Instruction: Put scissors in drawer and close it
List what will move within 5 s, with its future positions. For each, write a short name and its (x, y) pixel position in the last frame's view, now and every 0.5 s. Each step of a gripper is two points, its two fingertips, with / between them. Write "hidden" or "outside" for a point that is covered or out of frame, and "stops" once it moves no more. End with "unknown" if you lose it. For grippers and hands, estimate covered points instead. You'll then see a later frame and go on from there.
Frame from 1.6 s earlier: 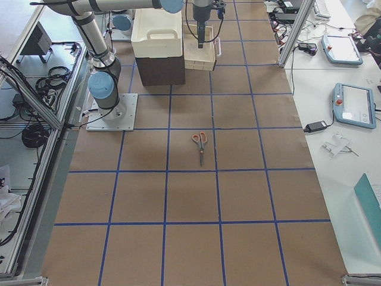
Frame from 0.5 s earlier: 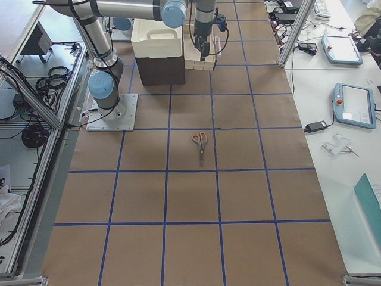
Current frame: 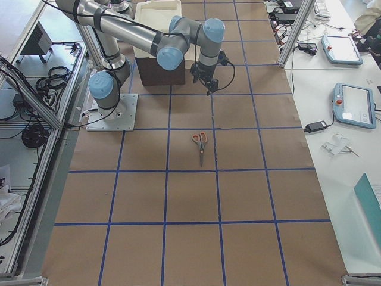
orange-handled scissors: (201, 146) (201, 146) (201, 146) (201, 146) (201, 146) (201, 146) (201, 145) (203, 144) (209, 125) (210, 98) (206, 71)
robot's right gripper: (196, 83)/(208, 95) (192, 123)/(209, 128) (193, 142)/(210, 140) (194, 147)/(210, 144) (193, 149)/(208, 147) (194, 150)/(206, 148) (198, 150)/(203, 149) (200, 149)/(205, 148) (205, 134)/(211, 133) (210, 88)/(216, 87) (202, 52)/(208, 52)

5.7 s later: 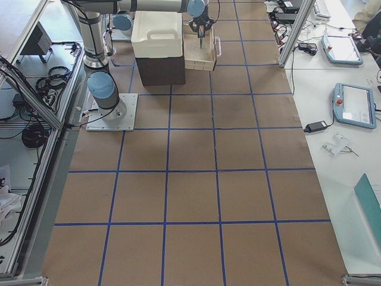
orange-handled scissors: (201, 35) (200, 37) (200, 40) (199, 42) (199, 45) stops
robot's left gripper: outside outside outside outside outside outside outside outside outside outside/(209, 1) (217, 6)/(218, 14)
robot's right gripper: (199, 38)/(204, 37) (198, 41)/(202, 41) (197, 44)/(202, 43) (195, 43)/(204, 42) (197, 38)/(212, 37) (201, 38)/(217, 40) (197, 30)/(208, 38) (193, 21)/(199, 32) (194, 22)/(197, 33) (190, 25)/(191, 36) (189, 26)/(189, 36)

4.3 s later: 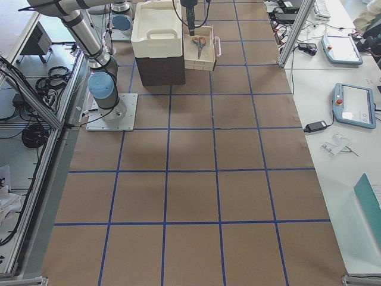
robot's left gripper: outside (215, 1)/(215, 9) (221, 16)/(223, 23) (224, 29)/(227, 37) (223, 37)/(225, 46) (219, 39)/(221, 48) (216, 37)/(219, 46) (214, 35)/(217, 44) (213, 34)/(216, 43) (214, 32)/(217, 41) (214, 37)/(218, 46)

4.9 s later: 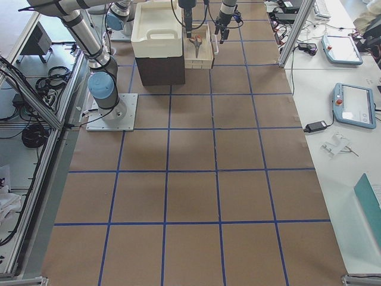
orange-handled scissors: (196, 45) (196, 45) (196, 45) (195, 45) (191, 44) (187, 44) hidden hidden hidden hidden hidden
wooden drawer with white handle: (196, 46) (196, 46) (196, 46) (195, 46) (191, 46) (187, 45) (184, 45) (181, 45) (177, 45) (174, 45) (172, 45)
robot's left gripper: (214, 36)/(218, 45) (212, 38)/(217, 47) (210, 37)/(215, 47) (207, 34)/(212, 44) (205, 33)/(209, 43) (202, 31)/(206, 42) (198, 31)/(202, 41) (194, 31)/(198, 41) (191, 30)/(194, 41) (189, 29)/(192, 41) (187, 30)/(190, 41)

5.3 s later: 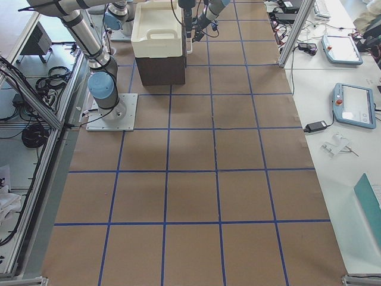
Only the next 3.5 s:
robot's left gripper: (186, 30)/(189, 42) (186, 30)/(189, 42) (197, 27)/(201, 37) (212, 8)/(215, 16) outside outside outside outside

